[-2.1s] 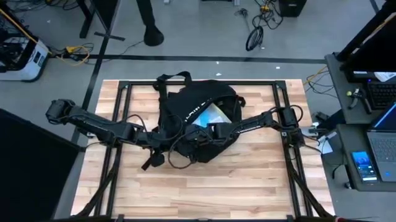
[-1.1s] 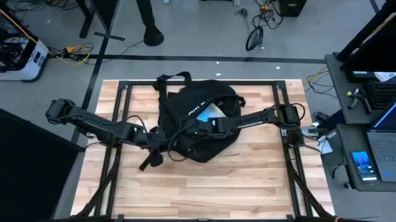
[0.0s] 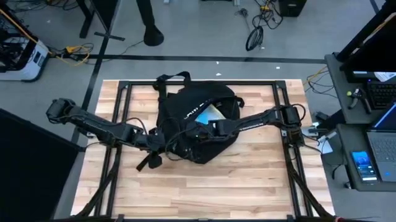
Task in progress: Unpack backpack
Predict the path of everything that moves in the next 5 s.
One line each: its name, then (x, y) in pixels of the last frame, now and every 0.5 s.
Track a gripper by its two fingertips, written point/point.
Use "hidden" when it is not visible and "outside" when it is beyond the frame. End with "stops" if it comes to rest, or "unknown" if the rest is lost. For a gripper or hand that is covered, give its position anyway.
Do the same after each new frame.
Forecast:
black TEAM 247 backpack: (198, 121) (198, 121) (198, 121) (198, 121) (197, 122) (196, 123) (193, 123) (189, 125) (191, 124) (193, 120) (194, 120)
left gripper: (171, 149)/(171, 147) (171, 149)/(171, 147) (171, 149)/(171, 147) (171, 149)/(171, 147) (170, 151)/(170, 149) (166, 154)/(167, 152) (162, 158)/(163, 157) (162, 159)/(163, 157) (167, 146)/(168, 143) (166, 136)/(167, 130) (164, 144)/(167, 134)
right gripper: (178, 142)/(179, 145) (178, 144)/(180, 147) (177, 144)/(179, 146) (177, 144)/(178, 146) (179, 141)/(181, 142) (192, 128)/(194, 129) (209, 107)/(210, 109) (223, 86)/(224, 87) (227, 90)/(229, 93) (233, 111)/(234, 114) (231, 135)/(231, 136)

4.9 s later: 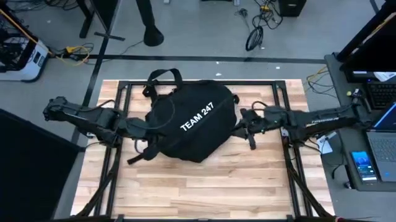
left gripper: (165, 142)/(167, 133) (164, 145)/(166, 135) (164, 143)/(165, 137) (162, 144)/(163, 141) (155, 145)/(155, 143) (154, 142)/(154, 141) (155, 138)/(155, 137) (155, 134)/(155, 133) stops
right gripper: (230, 133)/(231, 134) (237, 137)/(237, 139) (250, 133)/(250, 134) stops

